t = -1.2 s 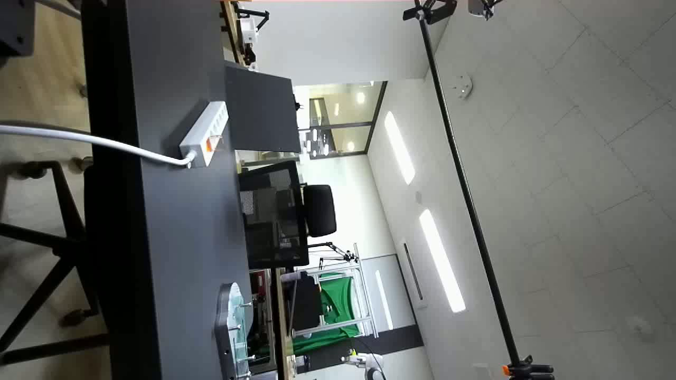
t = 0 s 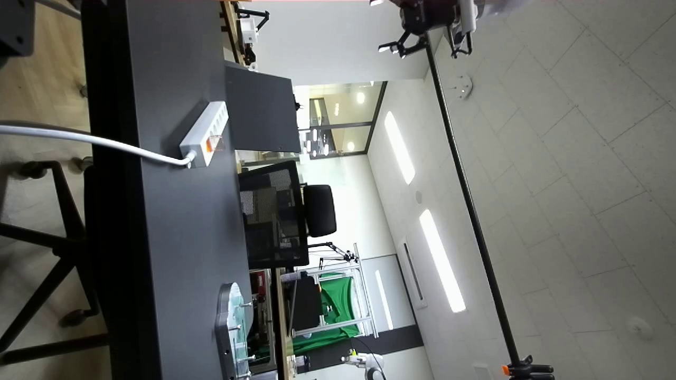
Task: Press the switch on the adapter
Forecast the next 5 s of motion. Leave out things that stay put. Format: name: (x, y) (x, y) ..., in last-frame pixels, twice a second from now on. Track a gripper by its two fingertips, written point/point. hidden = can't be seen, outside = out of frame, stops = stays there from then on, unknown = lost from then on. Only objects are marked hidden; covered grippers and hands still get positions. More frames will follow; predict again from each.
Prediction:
black robot gripper: (371, 3)/(379, 49) (314, 54)/(323, 98) (290, 84)/(300, 124) (269, 104)/(280, 137) (249, 116)/(259, 144) (229, 129)/(238, 148) (214, 140)/(216, 145) (219, 146)/(221, 150) (211, 146)/(213, 151) (207, 150)/(209, 154) (207, 151)/(208, 155)

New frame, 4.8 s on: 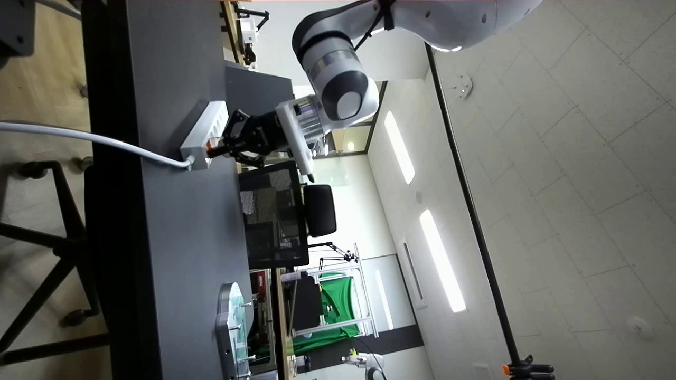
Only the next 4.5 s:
black robot gripper: (207, 151)/(209, 155) (208, 151)/(208, 155) (208, 152)/(208, 156) (207, 153)/(208, 158) (207, 152)/(208, 157) (207, 149)/(207, 154) (207, 145)/(207, 150) (205, 139)/(205, 145) (216, 138)/(215, 143) (253, 141)/(253, 147)

